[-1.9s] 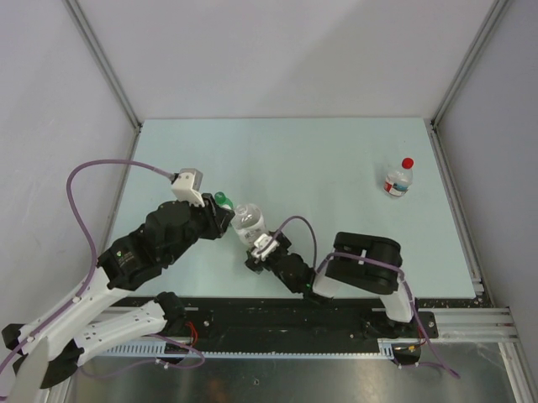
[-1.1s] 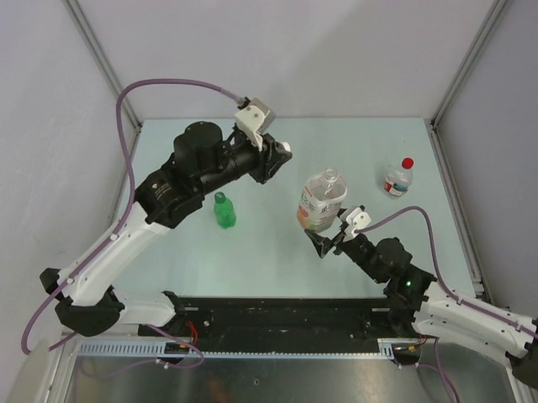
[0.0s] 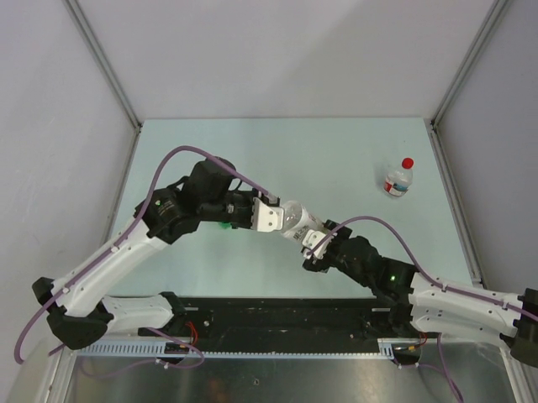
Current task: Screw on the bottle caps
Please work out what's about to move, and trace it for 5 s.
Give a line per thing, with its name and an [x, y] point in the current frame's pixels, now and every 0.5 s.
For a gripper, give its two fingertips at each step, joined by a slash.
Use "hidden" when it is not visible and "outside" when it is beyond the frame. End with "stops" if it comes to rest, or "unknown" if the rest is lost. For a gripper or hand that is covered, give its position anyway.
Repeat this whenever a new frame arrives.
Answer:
large clear labeled bottle: [299, 224] [299, 225] [299, 226] [300, 228] [300, 229] [302, 232] [302, 230] [304, 223] [325, 220] [314, 234] [309, 236]
robot's left gripper: [272, 206]/[272, 217] [273, 207]/[273, 217] [275, 209]/[274, 219] [277, 213]/[276, 223] [279, 215]/[278, 225] [280, 217]/[278, 226] [281, 214]/[277, 236] [282, 206]/[277, 243] [295, 189]/[295, 230] [308, 219]/[299, 259] [307, 229]/[298, 262]
robot's right gripper: [309, 248]/[323, 224] [308, 248]/[321, 224] [307, 250]/[319, 225] [311, 253]/[322, 228] [313, 255]/[323, 230] [314, 257]/[324, 232] [308, 254]/[318, 228] [304, 249]/[316, 224] [312, 244]/[327, 215] [302, 261]/[309, 228] [300, 264]/[305, 231]

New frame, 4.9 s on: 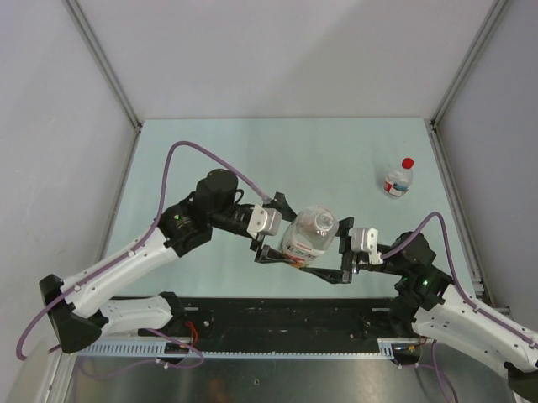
large clear labeled bottle: [308, 237] [315, 231] [296, 161] [259, 143] [215, 192] [213, 207] [214, 209] [217, 210] [215, 207] stops
robot's left gripper: [307, 229]/[298, 262] [306, 222]/[302, 254] [297, 191]/[304, 222] [240, 143]/[270, 155] [211, 211]/[233, 215] [211, 224]/[234, 226] stops
robot's right gripper: [300, 264]/[305, 231] [301, 257]/[311, 226] [310, 229]/[332, 204] [315, 229]/[338, 215] [276, 251]/[297, 239] [262, 254]/[268, 250] [270, 252]/[270, 252] [338, 227]/[338, 227] [354, 225]/[354, 225] [337, 228]/[338, 226] [314, 237]/[319, 232]

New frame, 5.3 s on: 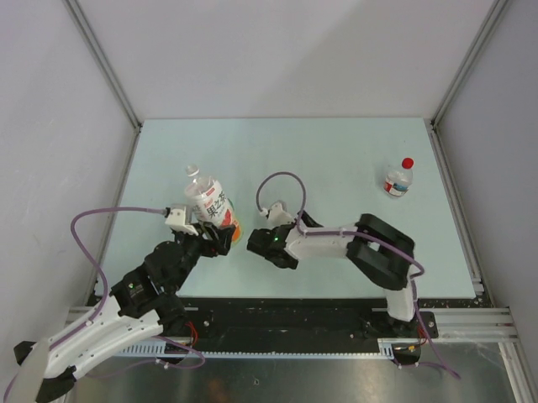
large clear labeled bottle: [213, 206] [258, 222] [265, 228] [257, 230] [261, 233] [277, 243] [294, 253] [297, 250] [297, 249] [294, 255] [291, 263]
white bottle cap: hidden [346, 249] hidden hidden hidden hidden [325, 240] [327, 241] [323, 241] [321, 248] [318, 257]
robot's left gripper: [210, 223]/[233, 225] [242, 226]/[263, 241] [253, 225]/[272, 248] [248, 229]/[266, 251] [251, 231]/[268, 254] [271, 242]/[281, 269] [276, 246]/[283, 273] [273, 244]/[281, 270] [273, 243]/[281, 269] [273, 246]/[279, 274] [273, 253]/[276, 281]
robot's right gripper: [305, 237]/[323, 226] [336, 229]/[364, 234] [339, 243]/[359, 246] [338, 248]/[350, 249] [340, 247]/[348, 247] [329, 232]/[336, 229] [323, 242]/[327, 235] [326, 244]/[329, 236] [321, 244]/[324, 236] [318, 247]/[321, 239] [316, 260]/[318, 251]

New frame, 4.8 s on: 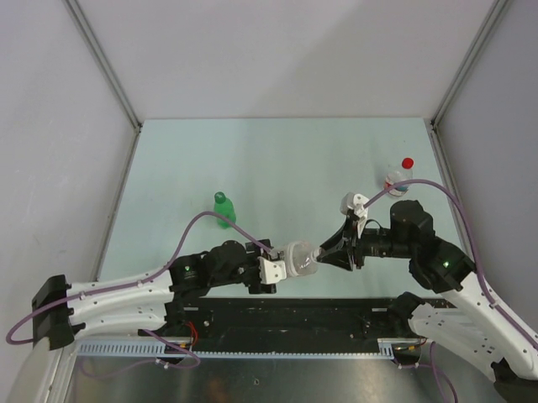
large clear labeled bottle: [293, 259] [291, 271] [291, 279] [288, 274] [288, 256] [291, 236] [297, 235] [297, 242] [294, 252] [290, 261] [290, 263]
white bottle cap: [319, 254] [318, 264] [318, 269] [315, 263] [312, 246] [311, 226] [314, 223] [316, 226] [312, 238] [307, 251] [307, 252]
robot's left gripper: [274, 251]/[278, 278] [274, 261]/[274, 289] [278, 268]/[276, 296] [277, 270]/[274, 298] [267, 248]/[271, 275] [265, 234]/[273, 259] [280, 233]/[288, 259] [284, 236]/[291, 262] [283, 249]/[285, 277] [283, 252]/[284, 281] [283, 254]/[283, 282]
robot's right gripper: [317, 257]/[319, 248] [314, 269]/[315, 260] [315, 274]/[315, 263] [312, 271]/[312, 261] [307, 246]/[312, 239] [309, 225]/[316, 223] [306, 221]/[329, 211] [314, 234]/[333, 211] [321, 272]/[325, 233] [309, 260]/[310, 239] [308, 263]/[308, 242]

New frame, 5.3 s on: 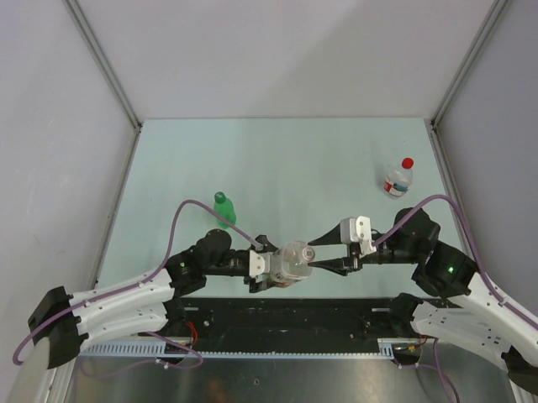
large clear labeled bottle: [289, 264] [288, 250] [285, 228] [286, 214] [289, 212] [296, 240] [295, 256] [294, 259] [294, 259] [288, 242] [286, 219]
white bottle cap: [308, 254] [306, 240] [305, 217] [305, 202] [305, 196] [315, 230] [316, 250] [315, 254] [316, 255] [310, 234] [304, 208]
robot's left gripper: [283, 254]/[283, 282] [277, 249]/[280, 277] [263, 220]/[275, 244] [263, 216]/[276, 239] [272, 210]/[287, 233] [283, 238]/[286, 266] [284, 248]/[283, 276] [283, 247]/[283, 276] [283, 248]/[282, 276] [273, 234]/[279, 261] [261, 217]/[274, 239]
robot's right gripper: [307, 262]/[307, 244] [304, 255]/[304, 244] [294, 212]/[301, 208] [304, 199]/[313, 199] [295, 205]/[325, 197] [321, 259]/[334, 220] [316, 274]/[318, 242] [311, 269]/[313, 246] [310, 263]/[312, 248] [304, 238]/[310, 229] [302, 204]/[310, 205]

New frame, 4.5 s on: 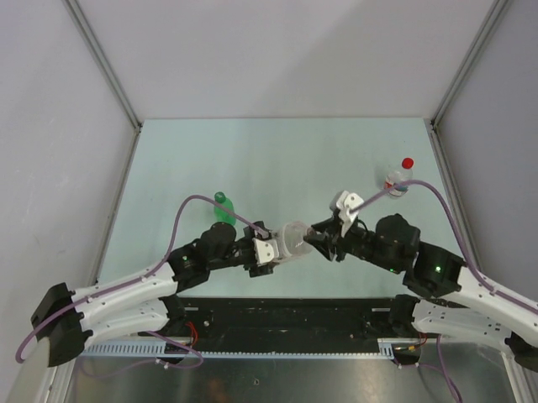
large clear labeled bottle: [288, 242] [286, 219] [285, 208] [288, 230] [290, 241] [289, 243] [289, 233] [292, 211] [295, 222] [297, 239] [298, 248]
white bottle cap: [309, 233] [304, 208] [299, 193] [304, 219] [307, 233] [308, 237] [308, 225] [314, 201] [316, 214] [317, 233] [318, 244]
robot's left gripper: [273, 234]/[279, 261] [261, 217]/[274, 239] [265, 209]/[282, 230] [274, 224]/[284, 249] [274, 234]/[280, 261] [273, 236]/[279, 263] [268, 229]/[276, 255] [262, 210]/[275, 232] [268, 212]/[281, 235] [280, 231]/[285, 258] [282, 237]/[284, 265]
robot's right gripper: [304, 237]/[310, 228] [302, 204]/[310, 205] [291, 209]/[318, 199] [308, 245]/[323, 212] [305, 253]/[313, 224] [305, 239]/[309, 230] [304, 228]/[309, 221] [313, 201]/[319, 202] [309, 210]/[333, 192] [317, 259]/[326, 224] [313, 258]/[317, 231]

